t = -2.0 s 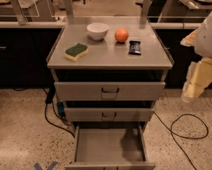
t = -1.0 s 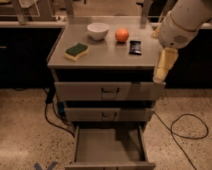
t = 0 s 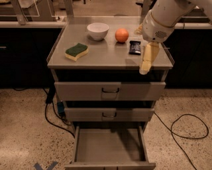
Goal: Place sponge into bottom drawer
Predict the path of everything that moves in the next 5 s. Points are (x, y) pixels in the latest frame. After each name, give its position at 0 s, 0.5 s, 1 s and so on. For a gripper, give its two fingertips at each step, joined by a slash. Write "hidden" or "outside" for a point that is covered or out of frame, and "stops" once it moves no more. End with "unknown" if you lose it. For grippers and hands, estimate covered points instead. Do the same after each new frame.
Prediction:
robot gripper: (143, 72)/(135, 32) (134, 60)/(121, 23) (120, 50)/(104, 16) (109, 49)/(93, 15) (102, 50)/(86, 16) (93, 55)/(76, 24) (82, 61)/(63, 33) (78, 64)/(60, 40) (77, 64)/(63, 48) (76, 63)/(65, 54) (72, 59)/(65, 53)

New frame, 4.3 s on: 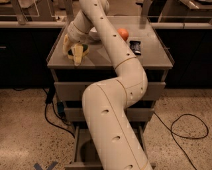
robot gripper: (77, 64)/(65, 54) (73, 61)/(65, 53) (69, 57)/(65, 53) (67, 55)/(65, 53) (67, 55)/(66, 53) (72, 60)/(61, 39) (76, 63)/(59, 33) (76, 62)/(58, 32) (77, 59)/(56, 29) (80, 62)/(60, 34) (82, 63)/(62, 36)

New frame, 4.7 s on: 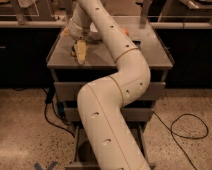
green and yellow sponge: (80, 48) (80, 48) (80, 48) (80, 48) (81, 49) (81, 49) (83, 50) (86, 51) (87, 52) (86, 52) (84, 45)
robot gripper: (81, 62)/(61, 35) (83, 63)/(63, 36) (84, 63)/(65, 37) (86, 63)/(68, 38) (86, 63)/(70, 41) (86, 63)/(72, 44) (86, 63)/(74, 49) (85, 63)/(76, 53) (85, 62)/(77, 53) (82, 60)/(76, 53) (79, 54)/(74, 46)

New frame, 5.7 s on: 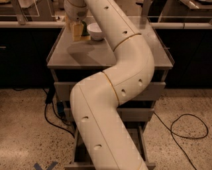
green and yellow sponge: (81, 31) (79, 31) (83, 47) (82, 47) (80, 46) (78, 45) (75, 42) (72, 45) (69, 45) (69, 61) (72, 84)
robot gripper: (76, 40)/(69, 31) (73, 40)/(67, 31) (77, 55)/(73, 46) (75, 54)/(71, 45) (73, 53)/(69, 44) (70, 51)/(66, 42) (64, 48)/(60, 39) (58, 50)/(55, 40) (54, 50)/(52, 40) (57, 65)/(53, 56) (59, 87)/(58, 79)

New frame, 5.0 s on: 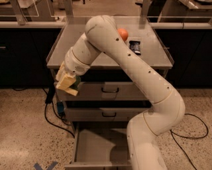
green and yellow sponge: (72, 84) (71, 86) (73, 104) (77, 123) (80, 133) (85, 142) (93, 151) (96, 153) (97, 152) (99, 151) (100, 152)
robot gripper: (59, 87)/(58, 79) (58, 90)/(56, 81) (62, 106)/(61, 97) (67, 126)/(66, 116) (70, 135)/(69, 125) (75, 145)/(74, 135) (85, 154)/(84, 145) (88, 155)/(87, 146) (90, 154)/(89, 145) (92, 154)/(92, 145) (93, 155)/(93, 144)

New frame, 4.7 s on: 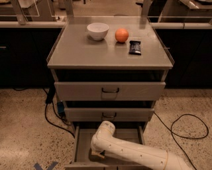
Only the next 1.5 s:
robot gripper: (93, 154)/(92, 145) (93, 156)/(93, 144) (94, 158)/(93, 142) (94, 160)/(93, 141)

